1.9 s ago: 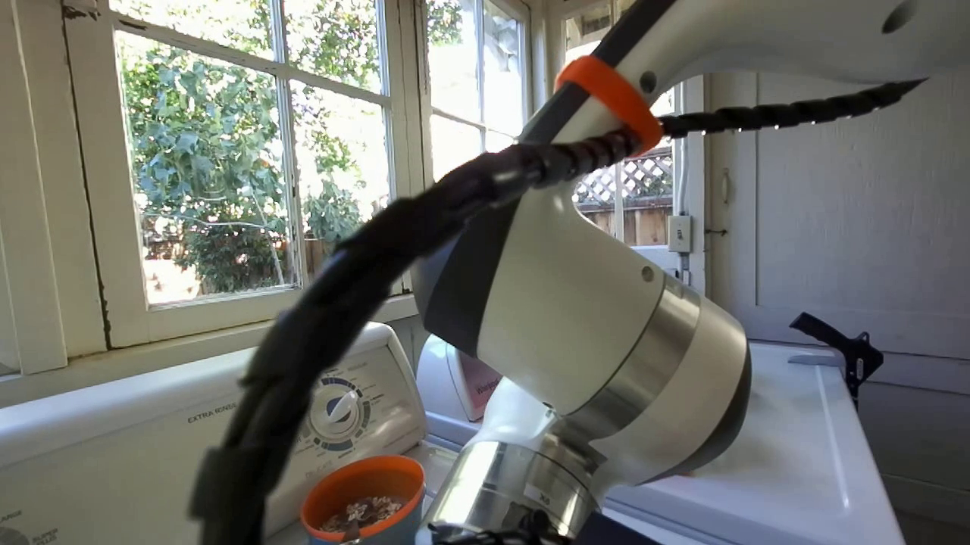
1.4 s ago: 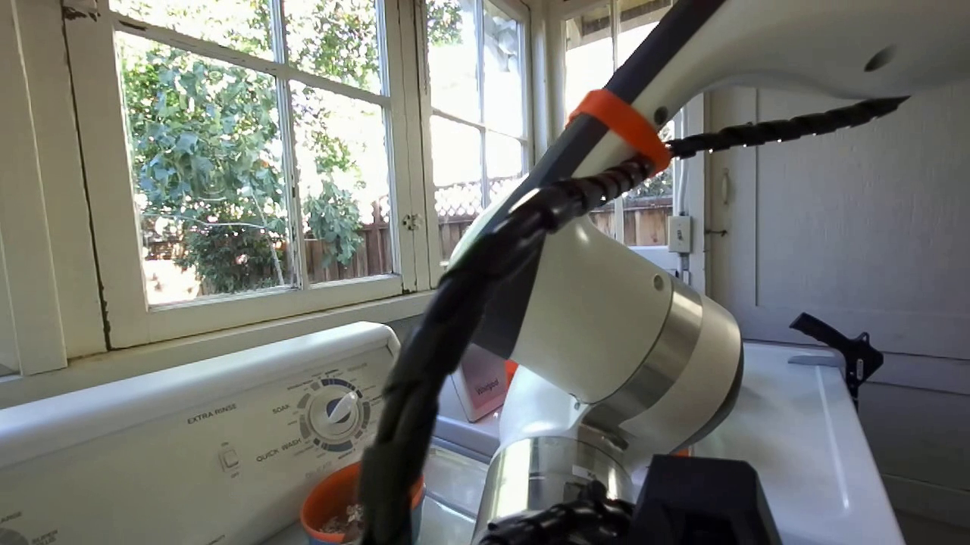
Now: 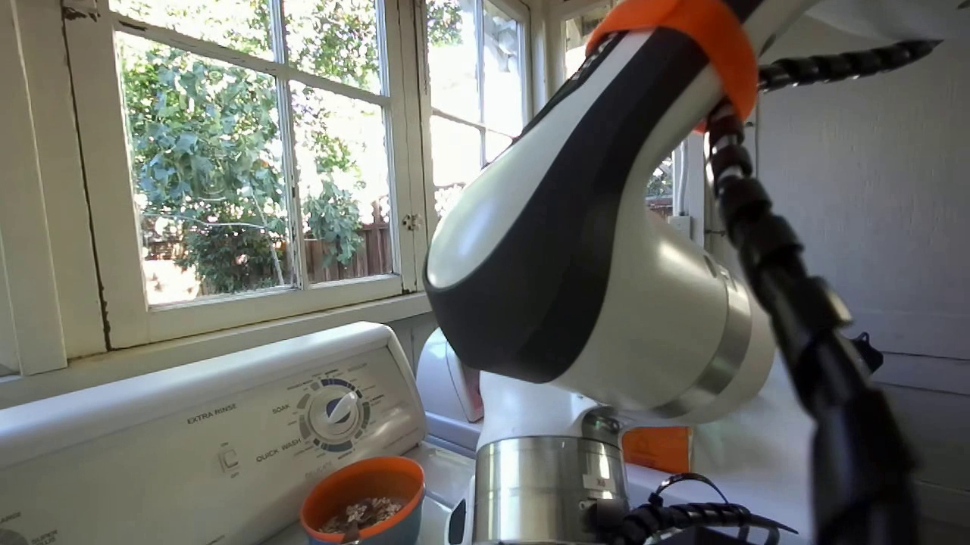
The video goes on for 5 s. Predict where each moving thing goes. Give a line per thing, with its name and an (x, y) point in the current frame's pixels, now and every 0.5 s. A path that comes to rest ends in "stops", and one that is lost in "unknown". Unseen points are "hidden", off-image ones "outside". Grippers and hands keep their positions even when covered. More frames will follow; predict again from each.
white paper towel: hidden hidden hidden hidden hidden (368, 512) (364, 517) (348, 525) (332, 540) hidden hidden

